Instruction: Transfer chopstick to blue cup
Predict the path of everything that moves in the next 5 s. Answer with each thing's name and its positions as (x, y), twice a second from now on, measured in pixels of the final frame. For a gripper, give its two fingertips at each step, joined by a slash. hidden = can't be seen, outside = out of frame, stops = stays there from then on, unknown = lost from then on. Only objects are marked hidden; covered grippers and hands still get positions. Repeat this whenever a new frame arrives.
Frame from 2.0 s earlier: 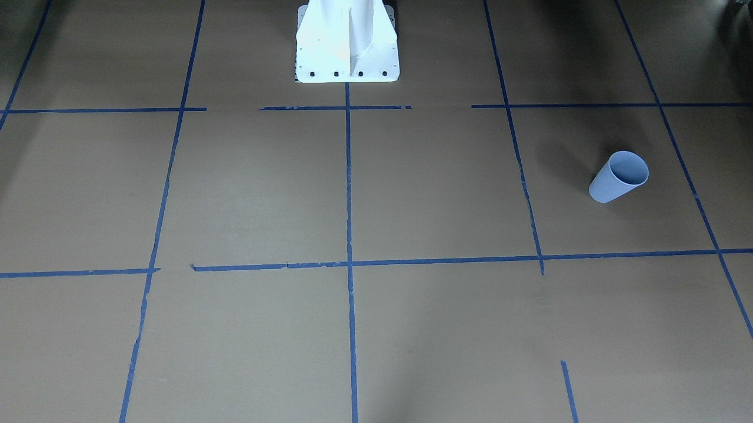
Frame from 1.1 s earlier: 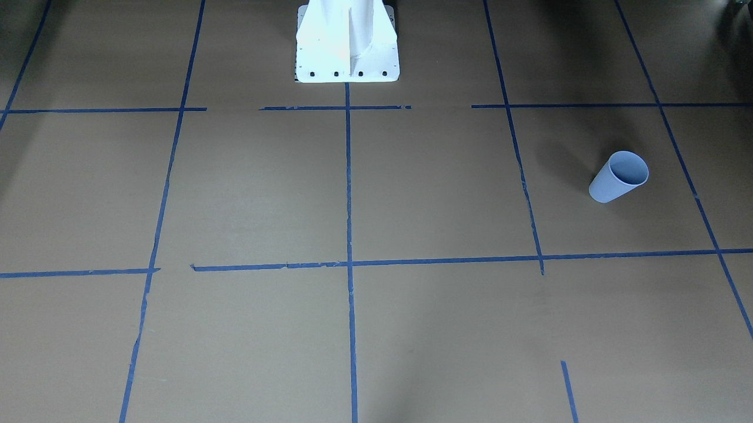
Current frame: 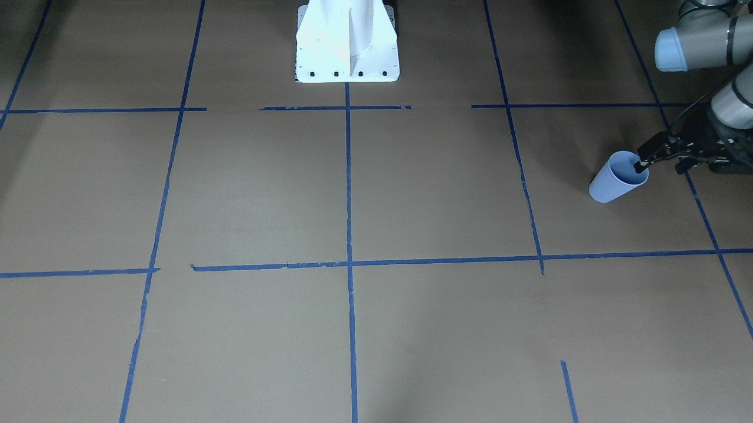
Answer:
blue cup: (619, 176) (619, 176) (599, 170) (566, 158) (533, 147) (480, 157) (423, 173) (365, 188) (349, 192) stops
robot's left gripper: (674, 171)/(635, 170) (657, 173)/(621, 173) (633, 176)/(623, 176) (627, 159)/(625, 159) (574, 145)/(571, 145) (431, 169)/(429, 170) (368, 182)/(366, 183) (365, 184)/(362, 184) (377, 182)/(354, 185) (416, 170)/(373, 174) (512, 158)/(468, 158)

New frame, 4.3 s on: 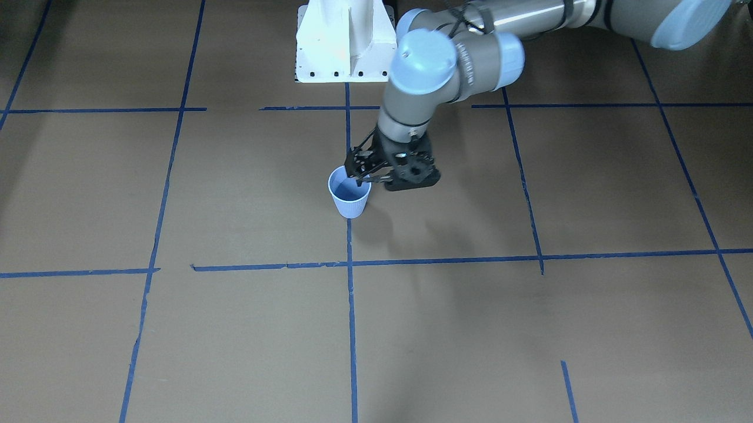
robot's left gripper: (402, 176)/(360, 181) (475, 158)/(432, 159) (573, 163)/(527, 159) (584, 163)/(538, 158) stops

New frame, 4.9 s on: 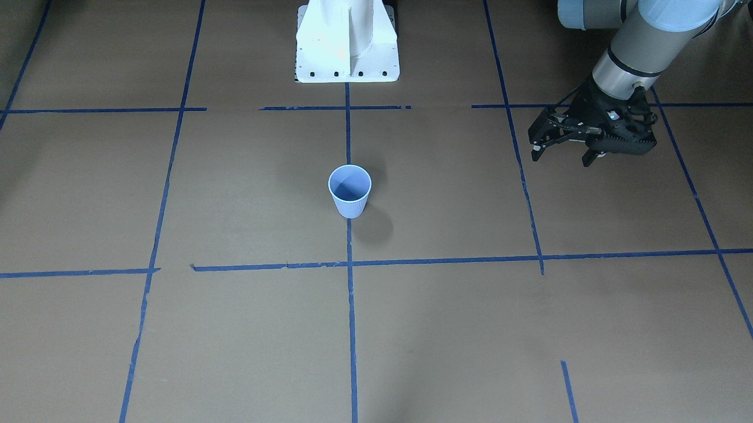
pink chopstick: hidden hidden hidden hidden hidden hidden (274, 144) (309, 164) (333, 178) (341, 186) (350, 194)
robot's left gripper: (580, 163)/(534, 158) (580, 163)/(534, 158) (581, 163)/(535, 158) (585, 162)/(539, 157) (620, 162)/(572, 158) (690, 165)/(637, 158) (729, 160)/(674, 153) (732, 164)/(678, 157) stops
robot's right gripper: outside outside outside outside outside (177, 139)/(171, 137) (263, 147)/(258, 146) (296, 167)/(291, 165) (328, 182)/(323, 181) (333, 183)/(328, 181) (354, 183)/(317, 174)

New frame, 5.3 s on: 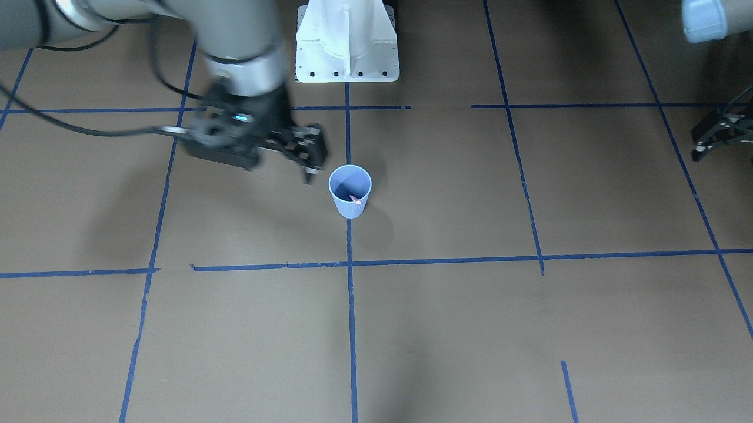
robot's left gripper: (747, 165)/(692, 158) outside outside outside outside outside outside stops
robot's right gripper: (312, 179)/(258, 167) (105, 155)/(44, 152) outside outside outside outside outside stops

